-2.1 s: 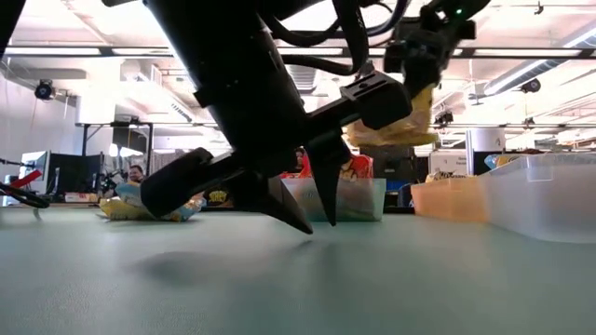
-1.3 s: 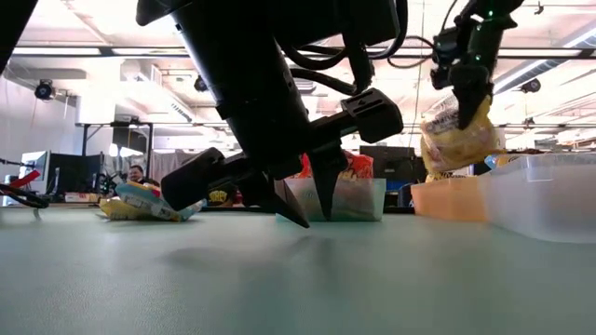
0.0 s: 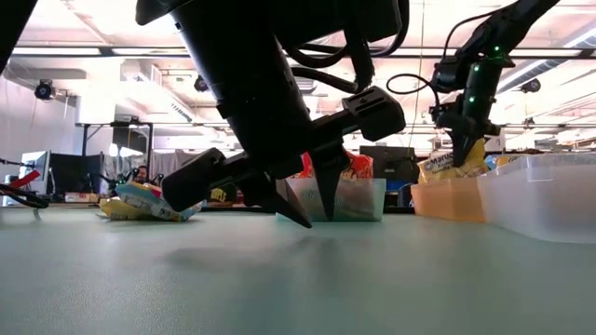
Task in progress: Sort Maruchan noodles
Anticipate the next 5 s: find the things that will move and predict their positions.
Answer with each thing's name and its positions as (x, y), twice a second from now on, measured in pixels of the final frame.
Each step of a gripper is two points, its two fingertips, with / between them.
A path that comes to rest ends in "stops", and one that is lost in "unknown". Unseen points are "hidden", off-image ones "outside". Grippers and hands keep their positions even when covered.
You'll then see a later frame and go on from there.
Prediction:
yellow Maruchan noodle packet: (453, 171) (453, 173) (453, 184) (453, 191) stops
blue Maruchan noodle packet: (159, 202) (159, 202) (159, 202) (159, 202) (159, 202) (159, 202) (159, 202) (164, 204) (171, 206) (179, 209) (184, 211)
left gripper: (311, 228)/(331, 221) (312, 228)/(332, 221) (309, 227)/(328, 220) (285, 207)/(303, 202) (220, 179)/(230, 178) (179, 175)/(187, 173) (180, 181)/(187, 179) (180, 186)/(186, 184) (172, 189)/(179, 187) stops
right gripper: (456, 168)/(462, 164) (454, 168)/(463, 165) (432, 152)/(445, 155) (401, 135)/(413, 142) (379, 123)/(390, 134) (371, 121)/(385, 132) (370, 126)/(386, 136) (373, 132)/(390, 142) (377, 138)/(394, 148) (381, 145)/(398, 154) (383, 148)/(400, 157)

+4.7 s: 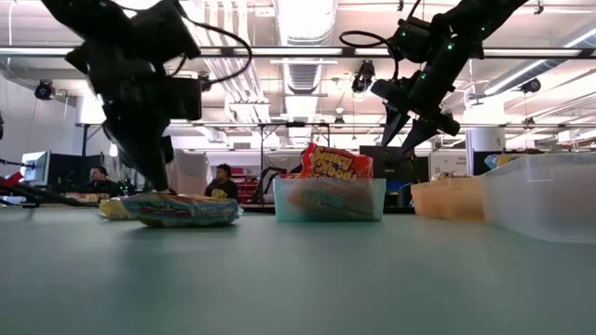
blue Maruchan noodle packet: (182, 210) (186, 211) (191, 212) (197, 210) (203, 207) (207, 207) (212, 212) (229, 213) (246, 214) (271, 217) (281, 219)
left gripper: (162, 193)/(169, 191) (173, 186)/(180, 184) (185, 180)/(191, 178) (185, 197)/(195, 193) (179, 230)/(194, 223) (182, 231)/(194, 225) (223, 173)/(230, 172) (233, 186)/(241, 184) (242, 198)/(251, 195) (282, 173)/(289, 166) (257, 191)/(266, 184)
right gripper: (383, 147)/(399, 156) (384, 149)/(400, 158) (384, 150)/(400, 159) (385, 151)/(400, 159) (385, 152)/(400, 160) (350, 114)/(360, 130) (350, 115)/(360, 130) (352, 117)/(362, 132) (354, 120)/(364, 134) (355, 120)/(364, 134) (358, 123)/(367, 136)

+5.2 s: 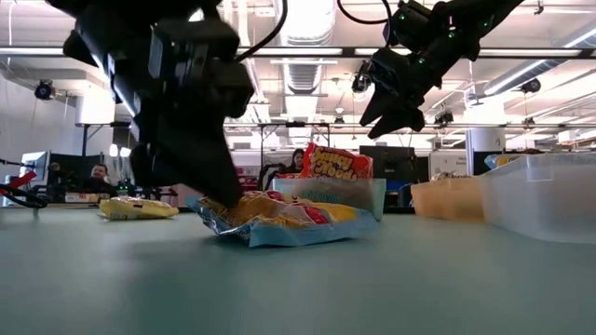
blue Maruchan noodle packet: (281, 219) (295, 211) (348, 216) (352, 216) (351, 215) (349, 209) (346, 203) (346, 203) (345, 202) (342, 199) (340, 197)
left gripper: (233, 209)/(243, 202) (233, 228)/(249, 221) (315, 238)/(328, 228) (327, 223)/(335, 215) (337, 205)/(343, 199) (335, 208)/(341, 203) (327, 226)/(334, 220) (325, 235)/(331, 229) stops
right gripper: (360, 125)/(369, 138) (360, 125)/(369, 138) (360, 125)/(369, 138) (361, 128)/(371, 140) (363, 130)/(373, 142) (364, 130)/(374, 143) (366, 134)/(374, 156) (365, 151)/(374, 176) (359, 166)/(370, 184) (350, 173)/(362, 184) (342, 180)/(354, 183)

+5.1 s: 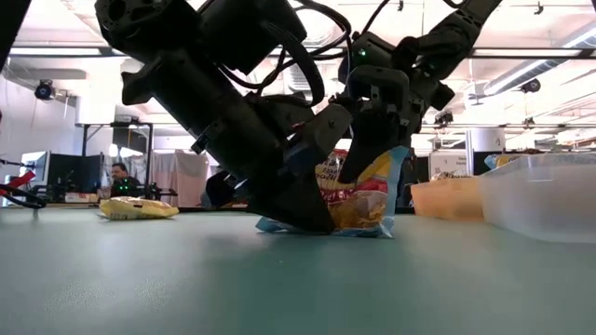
blue Maruchan noodle packet: (339, 196) (341, 185) (406, 145) (488, 109) (557, 119) (573, 173) (573, 192) (573, 210) stops
left gripper: (329, 234)/(335, 228) (324, 219)/(335, 212) (300, 213)/(312, 205) (272, 219)/(285, 211) (262, 222)/(275, 215) (266, 220)/(279, 213) (270, 219)/(282, 212) (273, 218)/(284, 211) (271, 199)/(285, 192) (255, 165)/(273, 156) outside
right gripper: (340, 182)/(352, 183) (343, 171)/(352, 171) (406, 127)/(415, 126) (487, 90)/(496, 87) (565, 96)/(575, 93) (575, 146)/(585, 143) (555, 141)/(562, 137) (535, 137)/(540, 131) (506, 132)/(516, 127) (482, 137)/(497, 132) (456, 141)/(465, 137)

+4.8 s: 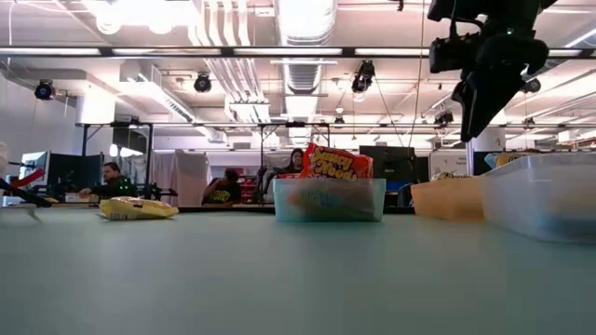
blue Maruchan noodle packet: hidden hidden (23, 210) (191, 215) (328, 210) (339, 210) (332, 208) stops
left gripper: outside outside outside (149, 221)/(172, 216) (281, 214)/(297, 209) (322, 181)/(335, 177) (311, 195)/(322, 191) (299, 209)/(309, 206) (296, 216)/(306, 212) (298, 217)/(309, 213) (298, 217)/(312, 212)
right gripper: (464, 142)/(475, 138) (443, 140)/(449, 136) (437, 135)/(442, 131) (426, 129)/(432, 127) (406, 111)/(413, 127) (397, 130)/(404, 149) (385, 142)/(396, 162) (373, 154)/(387, 174) (355, 167)/(376, 186) (331, 180)/(362, 197) (318, 189)/(344, 200)

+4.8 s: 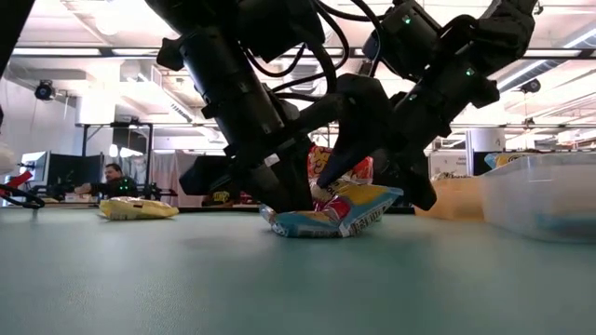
blue Maruchan noodle packet: (328, 207) (328, 206) (329, 204) (332, 190) (381, 153) (496, 116) (560, 122) (577, 147) (574, 152) stops
left gripper: (300, 218)/(313, 213) (294, 217)/(311, 210) (281, 205)/(297, 199) (258, 195)/(269, 191) (241, 204)/(253, 200) (237, 203)/(246, 199) (236, 203)/(244, 198) (236, 203)/(245, 198) (239, 202)/(249, 199) (225, 198)/(235, 196) (174, 190)/(182, 187)
right gripper: (317, 187)/(347, 202) (321, 191)/(339, 197) (324, 193)/(335, 193) (326, 175)/(336, 176) (374, 134)/(384, 135) (493, 96)/(502, 94) (562, 100)/(571, 97) (576, 118)/(594, 111) (516, 105)/(536, 98) (431, 96)/(440, 96) (411, 109)/(418, 111)

